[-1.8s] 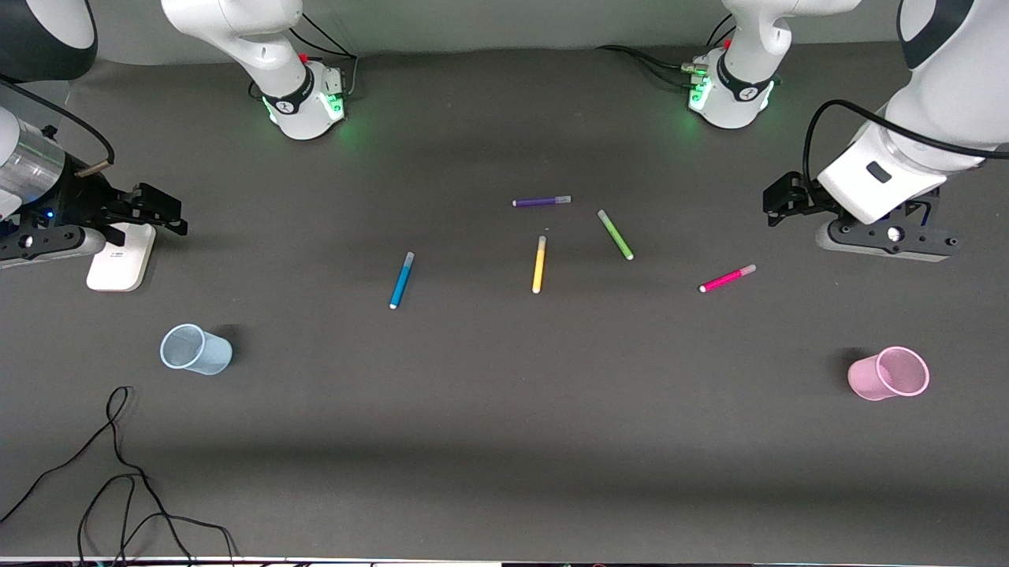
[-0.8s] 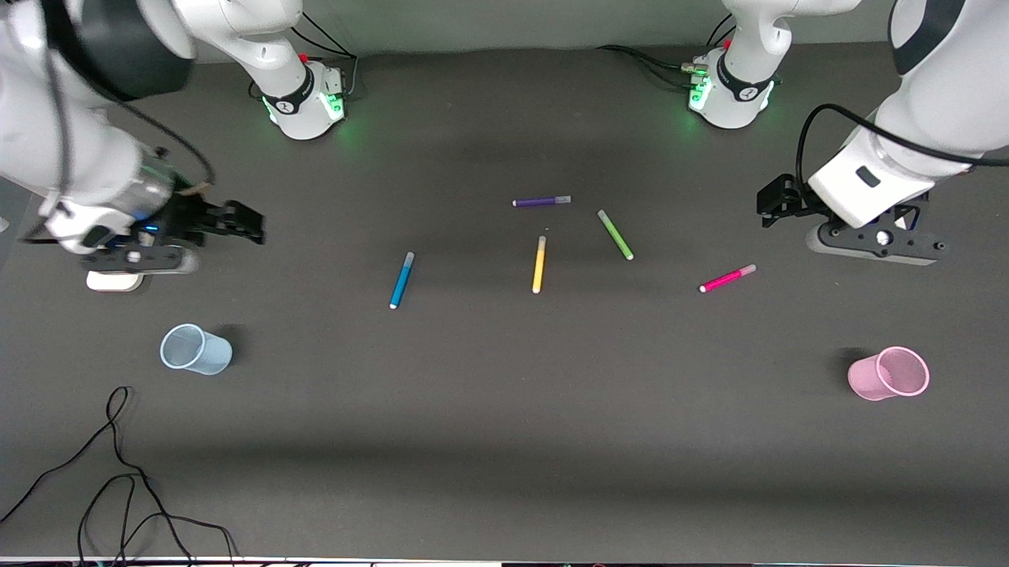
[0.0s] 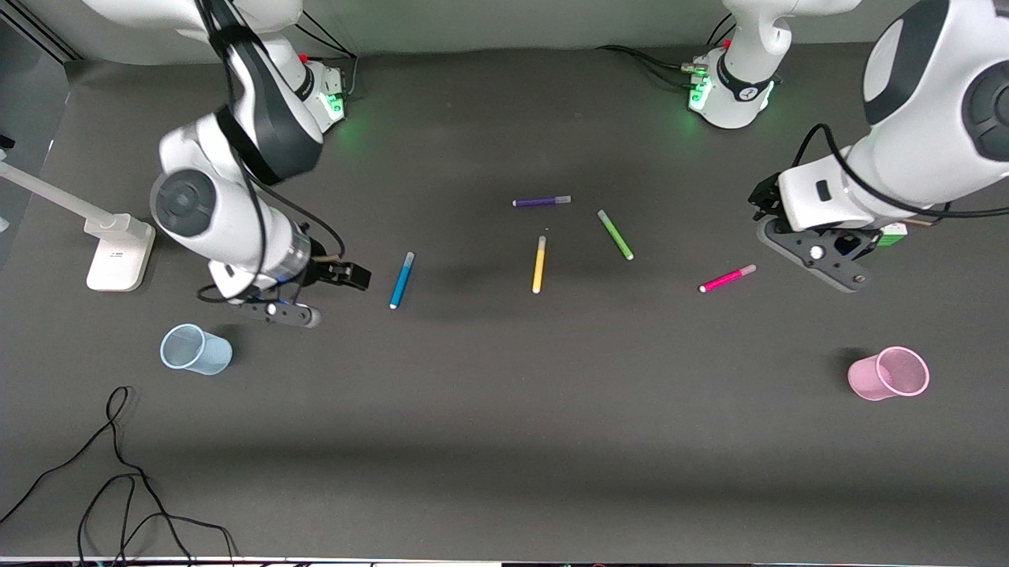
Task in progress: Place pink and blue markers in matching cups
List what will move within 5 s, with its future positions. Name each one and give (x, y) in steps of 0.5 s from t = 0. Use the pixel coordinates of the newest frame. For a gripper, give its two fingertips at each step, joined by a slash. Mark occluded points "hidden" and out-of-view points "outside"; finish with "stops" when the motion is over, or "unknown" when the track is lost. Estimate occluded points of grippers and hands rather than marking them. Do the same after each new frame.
blue marker: (402, 280) (402, 280) (402, 280) (402, 280) (402, 280) (379, 288) (355, 296) (339, 301) hidden hidden (158, 373)
robot's left gripper: (759, 216)/(813, 248) (735, 238)/(777, 272) (739, 238)/(775, 273) (752, 238)/(790, 271) (739, 242)/(772, 275) (732, 253)/(756, 287) (726, 252)/(748, 284) (744, 258)/(765, 289) (738, 261)/(757, 289) (741, 270)/(750, 285) (746, 278)/(750, 284)
robot's right gripper: (315, 277)/(362, 284) (350, 293)/(390, 301) (368, 300)/(403, 308) (375, 295)/(404, 302) (386, 298)/(399, 302) (388, 301)/(395, 303) (361, 312)/(368, 314) (293, 332)/(302, 336) (215, 356)/(225, 360) (145, 380)/(155, 384) (131, 390)/(141, 396)

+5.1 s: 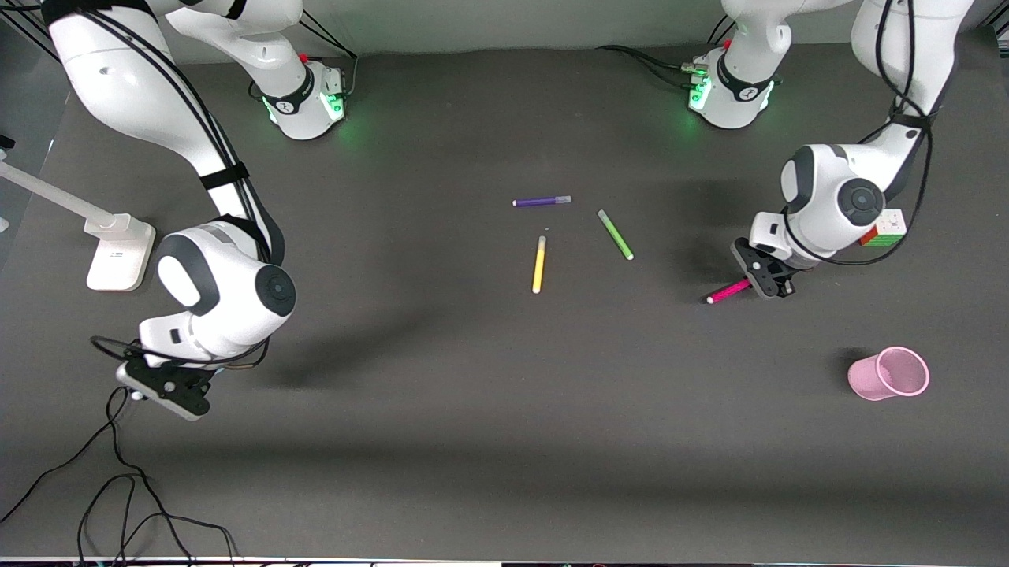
blue marker: (158, 373) (151, 370) (168, 365) (171, 360) (179, 355) (185, 352) stops
pink marker: (733, 288) (789, 290) (861, 313) (925, 351) (934, 373) (925, 383) (908, 378) (897, 374) stops
robot's left gripper: (748, 278)/(752, 285) (806, 269)/(812, 277) (885, 285)/(893, 292) (964, 326)/(974, 334) (984, 353)/(993, 361) (975, 359)/(982, 368) (953, 352)/(959, 361) (946, 351)/(955, 368) (946, 340)/(962, 364) (868, 284)/(890, 303) (813, 237)/(838, 250)
robot's right gripper: (135, 388)/(144, 393) (126, 381)/(134, 387) (145, 375)/(152, 382) (147, 369)/(153, 375) (152, 360)/(158, 367) (161, 358)/(167, 365) (154, 348)/(179, 376) (138, 346)/(180, 375) (146, 333)/(199, 357) (174, 300)/(231, 314) (181, 246)/(238, 250)

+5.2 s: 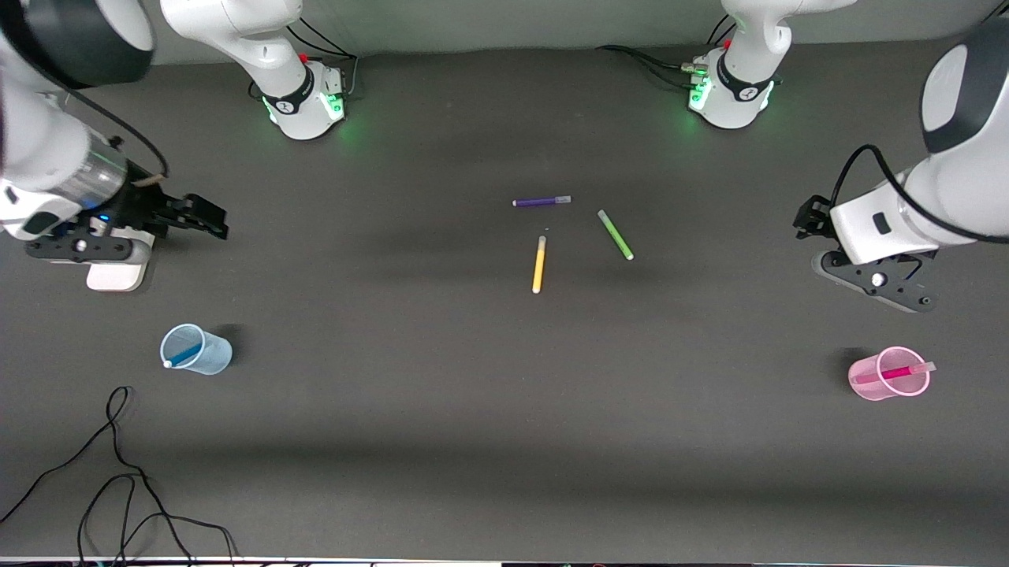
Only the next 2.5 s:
robot's left gripper: (802, 234)/(843, 251) (767, 234)/(830, 261) (736, 231)/(800, 251) (762, 229)/(829, 240) (783, 208)/(853, 209) (781, 202)/(850, 206)
robot's right gripper: (168, 233)/(223, 234) (138, 223)/(194, 222) (135, 227)/(192, 228) (134, 229)/(190, 230) stops

